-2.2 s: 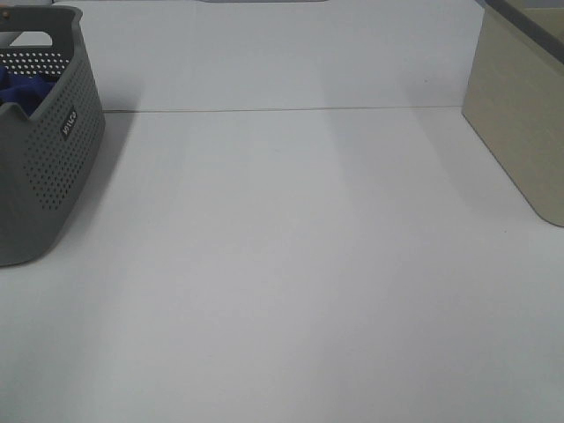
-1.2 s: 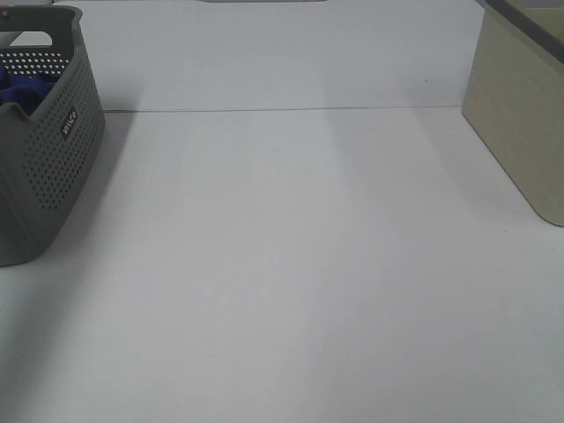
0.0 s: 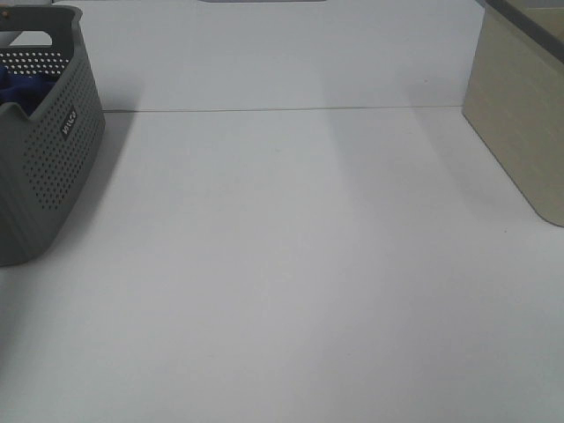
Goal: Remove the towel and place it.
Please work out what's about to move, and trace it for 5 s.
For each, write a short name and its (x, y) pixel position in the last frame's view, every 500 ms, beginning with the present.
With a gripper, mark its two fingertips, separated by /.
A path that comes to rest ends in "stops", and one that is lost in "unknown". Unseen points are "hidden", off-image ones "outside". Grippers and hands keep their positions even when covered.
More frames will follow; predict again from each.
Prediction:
blue towel: (21, 91) (21, 91) (21, 91) (21, 91) (21, 91) (20, 87) (19, 72) (29, 59) (99, 53) (156, 65) (187, 72)
right gripper: outside outside outside outside outside outside outside (526, 265)/(562, 207) (458, 204)/(498, 150) (381, 131)/(420, 87) (314, 115)/(342, 76)

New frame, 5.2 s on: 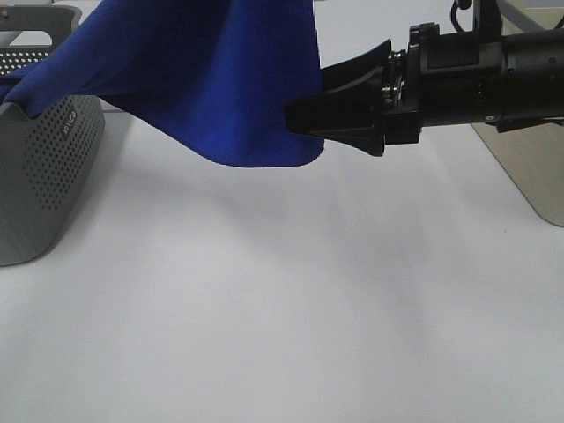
blue towel: (198, 71) (215, 69) (216, 71) (224, 70) (247, 68) (295, 85) (293, 82) (279, 75) (265, 67) (274, 54) (276, 56)
right gripper: (285, 118)/(308, 79) (283, 133)/(310, 100) (298, 121)/(305, 113) (311, 118)/(314, 115) (390, 97)/(389, 92) outside outside outside outside outside outside

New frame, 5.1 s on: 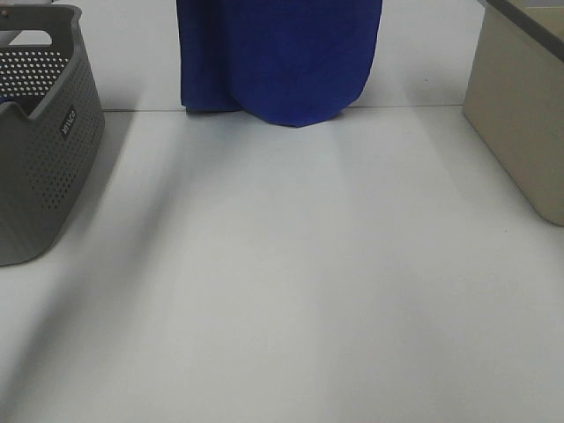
blue towel: (277, 56) (287, 64) (304, 71) (299, 75) (287, 88) (286, 134) (293, 197) (297, 243) (300, 289) (297, 303) (295, 304)

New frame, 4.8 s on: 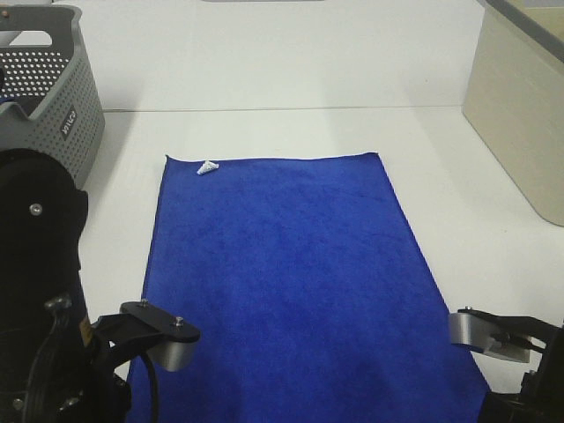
left gripper: outside outside outside outside outside outside outside (183, 308)/(229, 352) (180, 279)/(227, 317) (174, 224)/(222, 251) (167, 169)/(217, 185)
right gripper: outside outside outside outside outside outside outside (500, 333)/(442, 332) (491, 296)/(432, 295) (473, 227)/(412, 226) (456, 158)/(393, 156)

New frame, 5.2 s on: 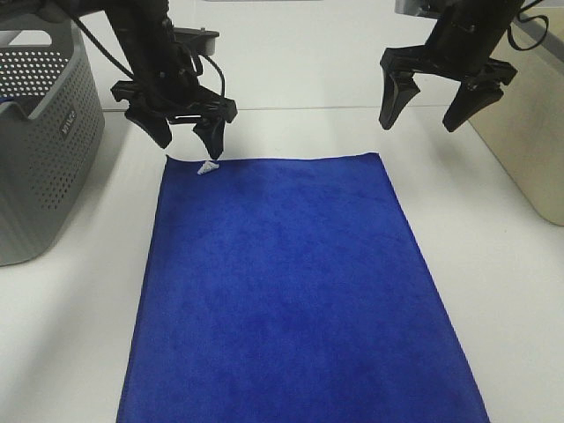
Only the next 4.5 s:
blue towel: (295, 304) (295, 304) (295, 304) (295, 304) (295, 304) (295, 304) (295, 303) (292, 297) (294, 281) (292, 273)
left gripper: (165, 147)/(215, 159) (145, 163)/(195, 167) (135, 171)/(186, 174) (131, 180)/(182, 182) (143, 181)/(192, 184) (175, 184)/(210, 187) (188, 182)/(200, 184) (194, 168)/(199, 170) (203, 133)/(207, 133) (206, 103)/(211, 102)
right gripper: (449, 130)/(385, 129) (440, 170)/(383, 164) (419, 163)/(368, 157) (411, 169)/(363, 165) (402, 168)/(358, 165) (381, 167)/(352, 165) (372, 165)/(366, 164) (373, 150)/(368, 149) (373, 108)/(368, 107) (370, 87)/(366, 85)

